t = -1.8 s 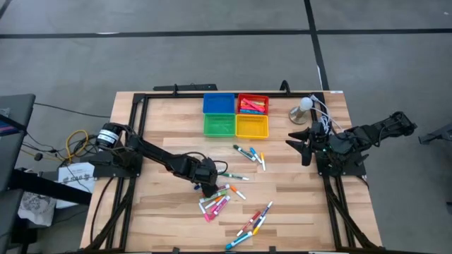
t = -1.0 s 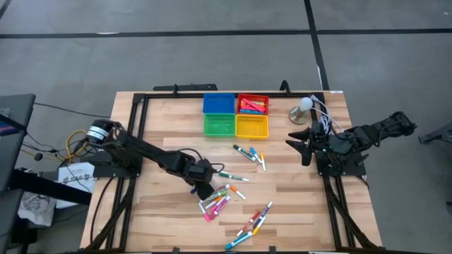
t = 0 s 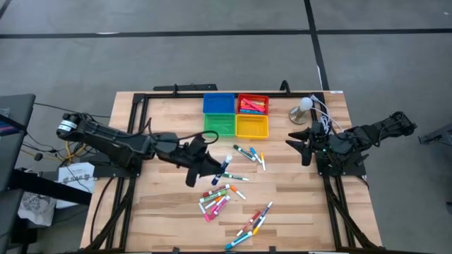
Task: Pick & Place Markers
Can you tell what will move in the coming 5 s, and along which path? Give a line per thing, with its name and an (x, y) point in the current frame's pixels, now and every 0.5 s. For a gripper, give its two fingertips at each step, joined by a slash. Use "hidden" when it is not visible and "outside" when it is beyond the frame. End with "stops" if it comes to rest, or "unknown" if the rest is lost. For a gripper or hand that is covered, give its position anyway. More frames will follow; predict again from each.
thick dark blue marker: (222, 170) (228, 167) (218, 134) (217, 111) (219, 104) (220, 105) (218, 108) stops
robot's left gripper: (225, 169)/(224, 171) (231, 167)/(232, 169) (217, 133)/(218, 136) (214, 100)/(214, 103) (222, 100)/(221, 102) (223, 102)/(222, 105) (220, 106)/(220, 109) (221, 105)/(220, 111) (227, 102)/(228, 111) (249, 145)/(246, 154) (247, 148)/(245, 156)

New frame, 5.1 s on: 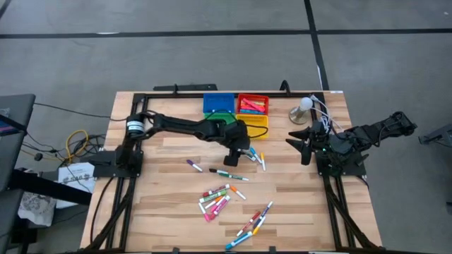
thick dark teal marker: (244, 153) (244, 153) (243, 153) (238, 160) (237, 157) (231, 150) (214, 137) (223, 120) (213, 97) (218, 101) (219, 104)
robot's left gripper: (246, 147)/(244, 154) (246, 148)/(244, 155) (245, 151)/(243, 158) (237, 162)/(236, 167) (238, 157)/(238, 159) (232, 150)/(231, 152) (211, 142)/(209, 144) (223, 118)/(224, 121) (214, 97)/(215, 100) (220, 100)/(220, 103) (220, 106)/(220, 108)

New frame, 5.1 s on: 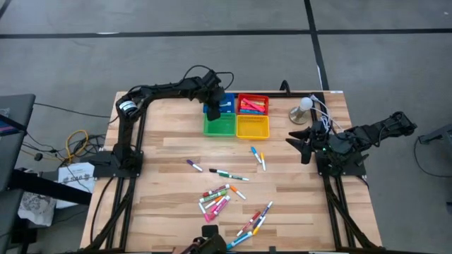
robot's left gripper: (220, 106)/(220, 108) (220, 103)/(221, 110) (221, 95)/(225, 104) (208, 144)/(209, 155) (203, 175)/(206, 185) (209, 191)/(211, 200) (211, 186)/(214, 195) (213, 181)/(216, 190) (212, 180)/(216, 189) (210, 179)/(214, 187) (210, 178)/(214, 186)

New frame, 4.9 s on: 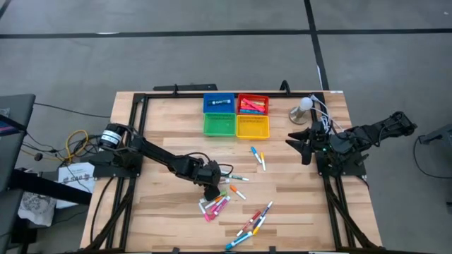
thick maroon marker: (217, 183) (214, 182) (214, 173) (203, 157) (183, 153) (216, 152) (214, 120) (218, 94) (218, 101) (219, 105) (219, 109)
thin green marker: (234, 176) (237, 164) (243, 149) stops
white marker with black cap: (218, 171) hidden (213, 164) stops
robot's left gripper: (210, 178)/(214, 186) (211, 180)/(212, 182) (213, 176)/(214, 179) (202, 157)/(200, 160) (184, 155)/(181, 159) (215, 157)/(216, 160) (211, 114)/(212, 117) (219, 93)/(220, 96) (217, 101)/(217, 103) (217, 105)/(217, 108) (217, 102)/(217, 108)

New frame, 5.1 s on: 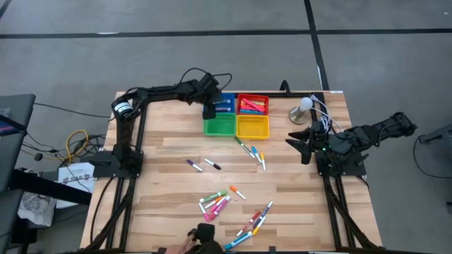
thick light green marker: (213, 197) (213, 197) (213, 197) hidden hidden hidden hidden hidden hidden hidden (208, 181)
robot's left gripper: (216, 99)/(216, 106) (216, 95)/(219, 103) (223, 164)/(221, 175) (232, 200)/(232, 211) (234, 215)/(237, 223) (231, 209)/(236, 216) (224, 207)/(230, 213) (220, 204)/(226, 209) (219, 202)/(226, 207) (220, 201)/(226, 207) (216, 201)/(222, 206)

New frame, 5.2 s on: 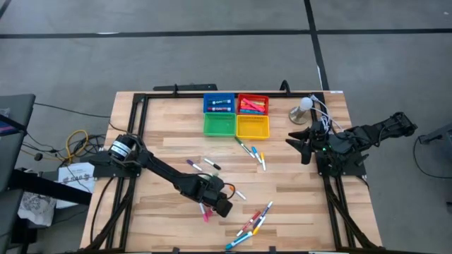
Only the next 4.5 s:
thick pink marker: (218, 200) (218, 200) (216, 190) (209, 173) (205, 165) (220, 171) hidden (213, 103) (218, 102) (218, 103)
thick light green marker: (208, 181) (203, 174) stops
robot's left gripper: (215, 201)/(220, 205) (217, 200)/(219, 202) (220, 199)/(222, 201) (212, 169)/(213, 170) (209, 162)/(208, 164) (222, 169)/(224, 171) (207, 132)/(208, 135) (217, 100)/(217, 103) (221, 100)/(221, 102) (224, 98)/(223, 101)

